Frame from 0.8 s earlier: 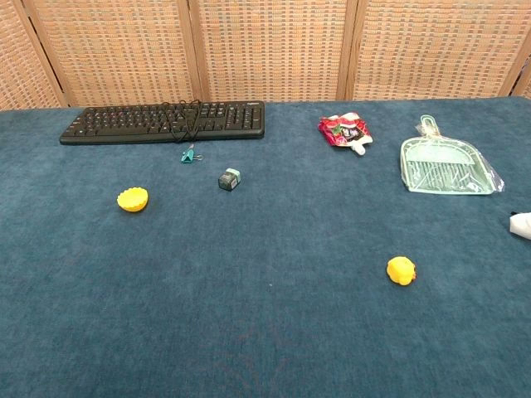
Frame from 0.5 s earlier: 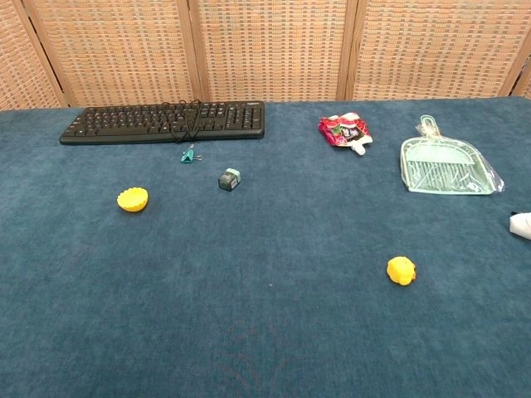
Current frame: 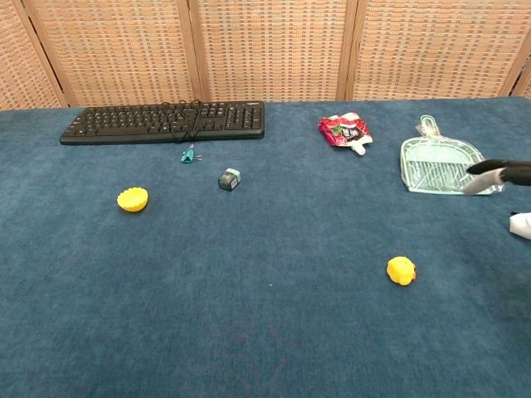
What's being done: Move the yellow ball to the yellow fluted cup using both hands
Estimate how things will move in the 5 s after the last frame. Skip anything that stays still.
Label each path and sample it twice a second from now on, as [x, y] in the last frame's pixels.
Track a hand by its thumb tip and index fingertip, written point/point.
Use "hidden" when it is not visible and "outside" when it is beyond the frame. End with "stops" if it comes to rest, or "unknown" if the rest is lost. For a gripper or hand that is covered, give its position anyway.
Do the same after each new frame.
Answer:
yellow rubber duck: [401, 270] [401, 270] [401, 270] [389, 252] [330, 228] [259, 226] [236, 246] stops
left robot hand: outside outside outside outside outside outside outside outside [0, 137]/[44, 70] [110, 197]/[154, 153] [184, 239]/[226, 211]
right robot hand: [529, 257]/[465, 192] [433, 280]/[396, 240] [412, 285]/[383, 259] [398, 264]/[374, 241] [338, 238]/[317, 219] [265, 234]/[246, 219] [248, 252]/[222, 223] [368, 210]/[329, 149] outside outside outside

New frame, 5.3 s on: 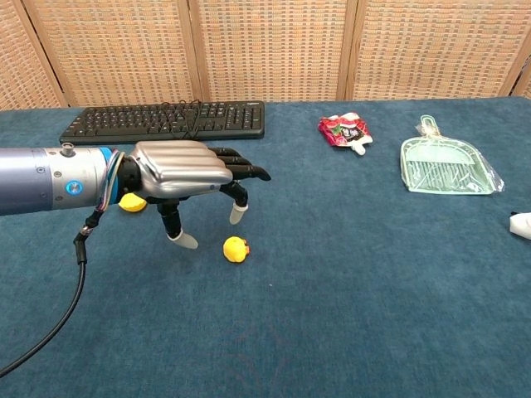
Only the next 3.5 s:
yellow rubber duck: [236, 250] [236, 250] [234, 241] [199, 203] [144, 170] [127, 181] [126, 189] [130, 195]
left robot hand: [197, 246]/[233, 223] [217, 259]/[249, 239] [224, 251]/[245, 233] [191, 214]/[209, 196] [138, 180]/[152, 163] [121, 191]/[135, 173] [121, 198]/[134, 181] [123, 198]/[152, 170]

